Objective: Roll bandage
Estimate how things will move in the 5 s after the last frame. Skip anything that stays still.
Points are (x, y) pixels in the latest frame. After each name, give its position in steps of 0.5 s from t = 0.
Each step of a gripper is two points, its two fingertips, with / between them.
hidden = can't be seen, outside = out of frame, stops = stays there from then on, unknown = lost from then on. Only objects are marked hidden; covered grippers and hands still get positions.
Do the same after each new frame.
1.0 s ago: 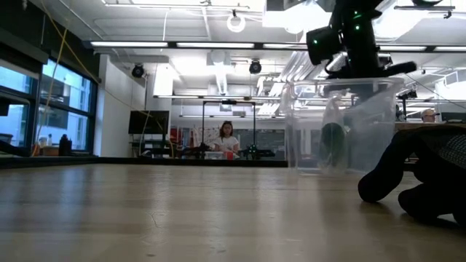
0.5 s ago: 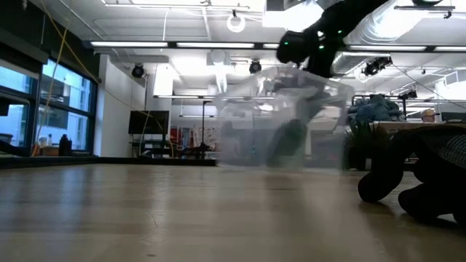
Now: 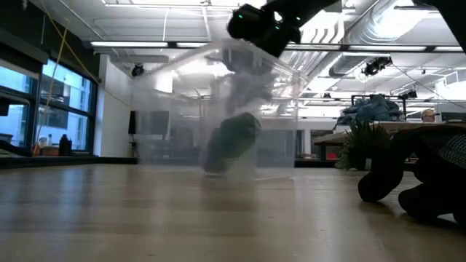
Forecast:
clear plastic bin: (218, 114) (198, 108) (183, 106) (175, 109) (177, 112) (181, 114) stops
zip bag with green bandage: (232, 127) (218, 124) (209, 122) (208, 121) (210, 123) stops
robot's left gripper: outside (67, 17)/outside (52, 68)/(31, 54) (80, 101)/(59, 95) (99, 96)/(81, 83) (90, 72)/(76, 58) (113, 11)/outside (108, 30)/(92, 2) (107, 41)/(87, 16) (121, 56)/(105, 40) (123, 63)/(109, 44)
robot's right gripper: (231, 114)/(231, 114) (243, 78)/(243, 78) (332, 42)/(332, 42) (292, 98)/(292, 98) (290, 112)/(290, 112) (328, 103)/(328, 103) (317, 58)/(317, 58) (313, 21)/(313, 21) (319, 13)/(319, 13) (331, 11)/(331, 11) (311, 19)/(311, 19)

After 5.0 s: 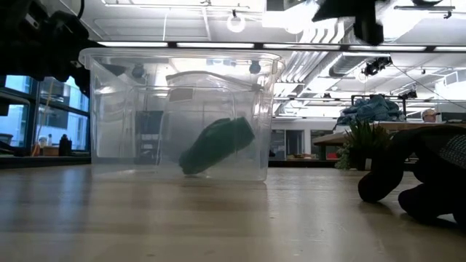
robot's left gripper: (123, 63)/(109, 44) (122, 63)/(109, 44) (122, 63)/(109, 44) (123, 63)/(109, 44) (122, 63)/(109, 44) (122, 63)/(109, 44) (115, 51)/(99, 30) (115, 46)/(99, 25) stops
robot's right gripper: (311, 19)/(311, 19) (323, 62)/(323, 62) (347, 98)/(347, 98) (361, 131)/(361, 131) (358, 74)/(358, 74) stops

